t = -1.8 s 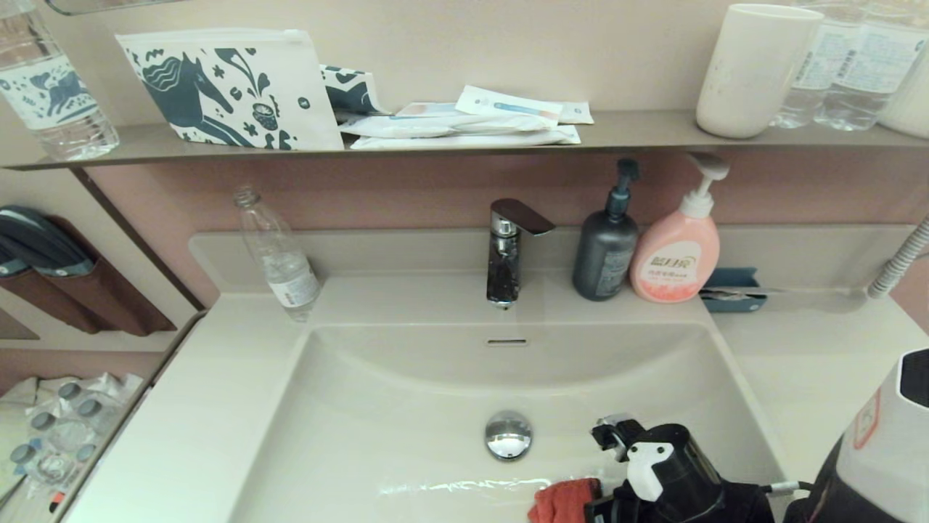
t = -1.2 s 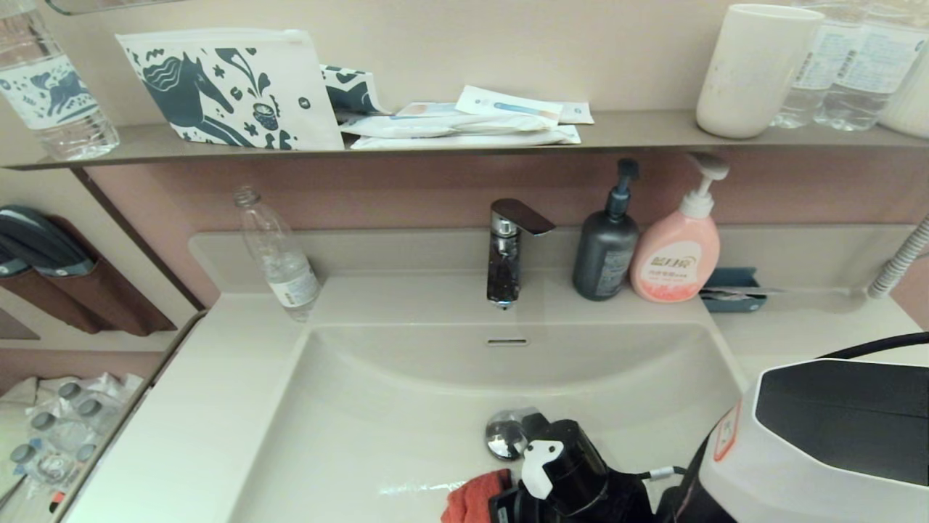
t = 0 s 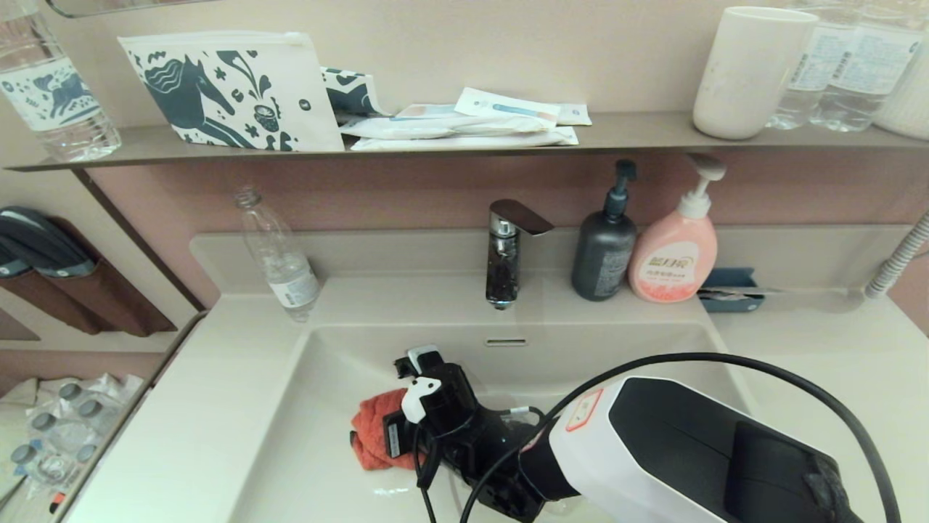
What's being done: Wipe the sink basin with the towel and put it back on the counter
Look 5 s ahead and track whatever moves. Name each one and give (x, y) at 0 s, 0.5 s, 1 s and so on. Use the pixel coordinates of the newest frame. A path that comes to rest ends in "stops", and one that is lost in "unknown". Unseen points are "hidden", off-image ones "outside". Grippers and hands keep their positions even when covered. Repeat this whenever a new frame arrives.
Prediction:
red towel: (386, 430) (410, 424) (434, 418) (474, 419) (534, 417) (598, 406) (662, 393) (726, 380) (772, 425) (803, 472) (783, 501)
robot's right gripper: (409, 413) (428, 393) (469, 395) (518, 407) (589, 418) (657, 425) (720, 391) (779, 344) (839, 385) (913, 496) outside

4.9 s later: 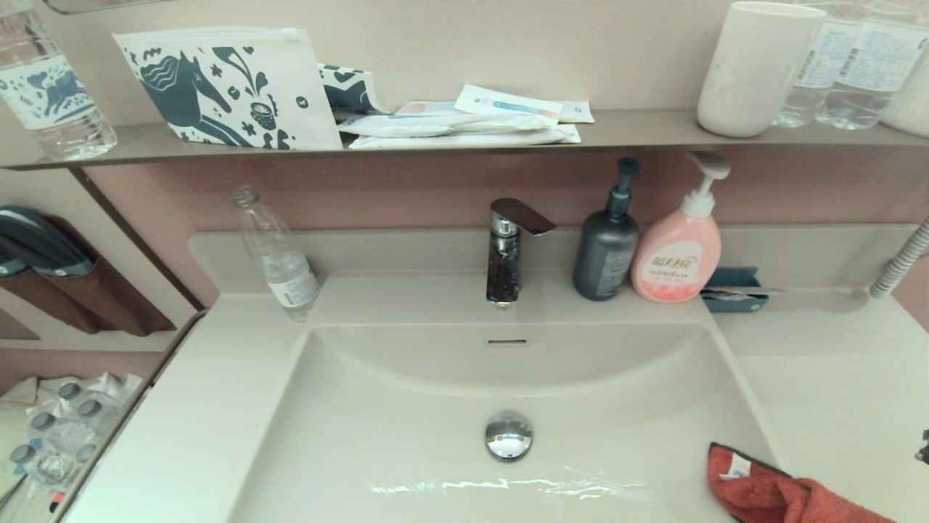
red towel: (787, 500) (773, 504) (805, 461) (845, 397) (885, 333) (871, 314) (832, 301) (798, 310) (837, 321) (865, 313) (845, 328)
robot's right gripper: outside outside outside outside outside outside (885, 262) (844, 272) (891, 291) (926, 273) (916, 289)

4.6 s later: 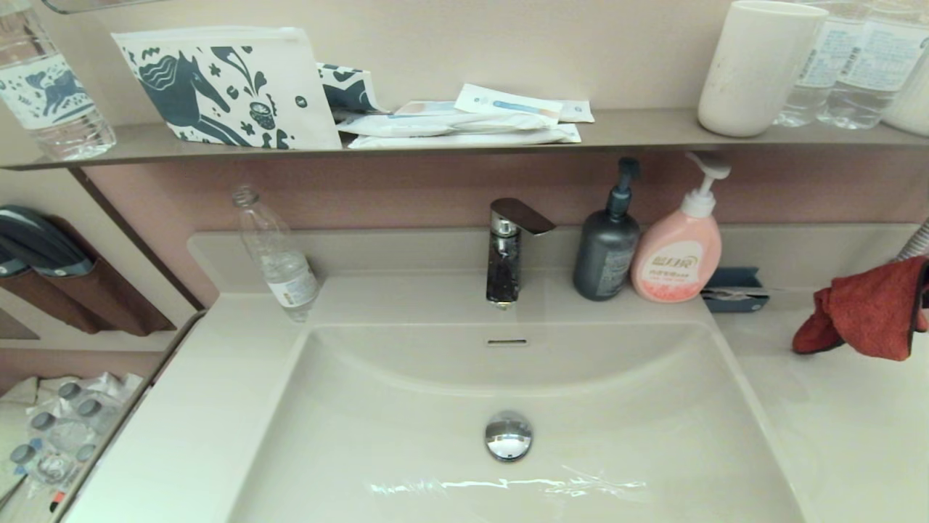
red towel: (869, 311) (839, 333) (778, 327) (760, 343) (753, 350) (747, 351) (743, 350) (745, 356) (757, 381) (772, 418) (793, 455)
robot's right gripper: outside (903, 298) (832, 295) (798, 321) (794, 334) (772, 340) (742, 347) (741, 377) (755, 426) (783, 474) outside

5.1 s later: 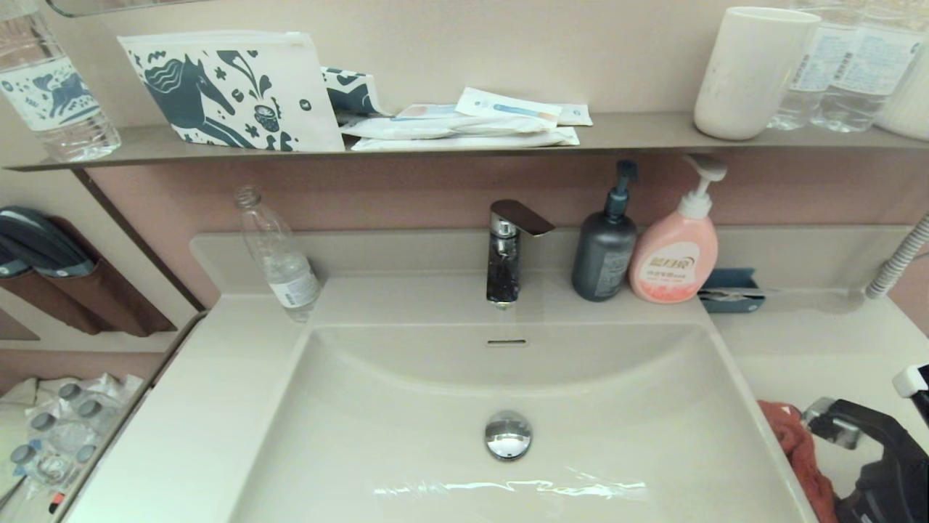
red towel: (798, 465) (811, 489) (803, 474) (794, 454) (765, 401) (747, 357) (764, 352) (826, 360) (862, 379) (850, 407) (825, 423)
robot's right gripper: outside outside outside (799, 486) (769, 420) (755, 368) (792, 368) (869, 387) (909, 406) (870, 443) (835, 459)

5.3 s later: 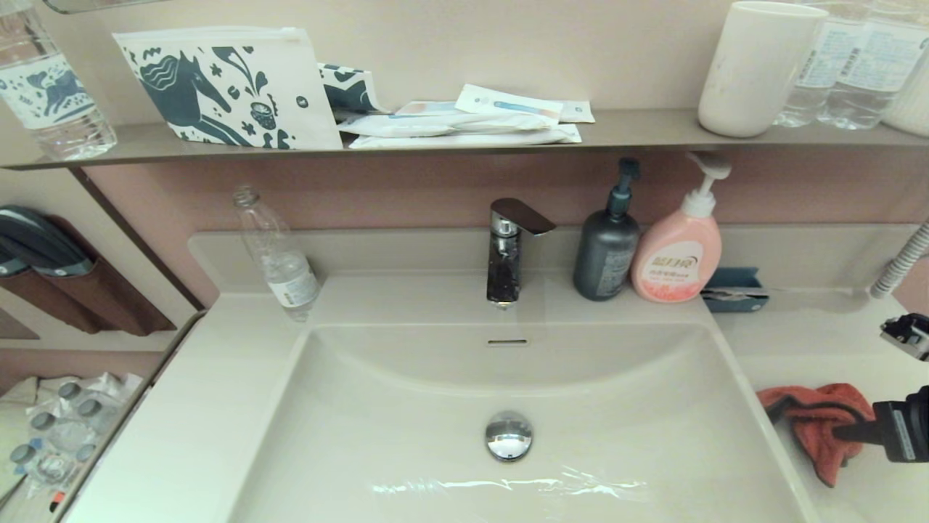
red towel: (820, 424) (863, 390) (851, 382) (824, 386) stops
robot's right gripper: (850, 432) outside outside (905, 345) outside outside outside outside outside outside outside

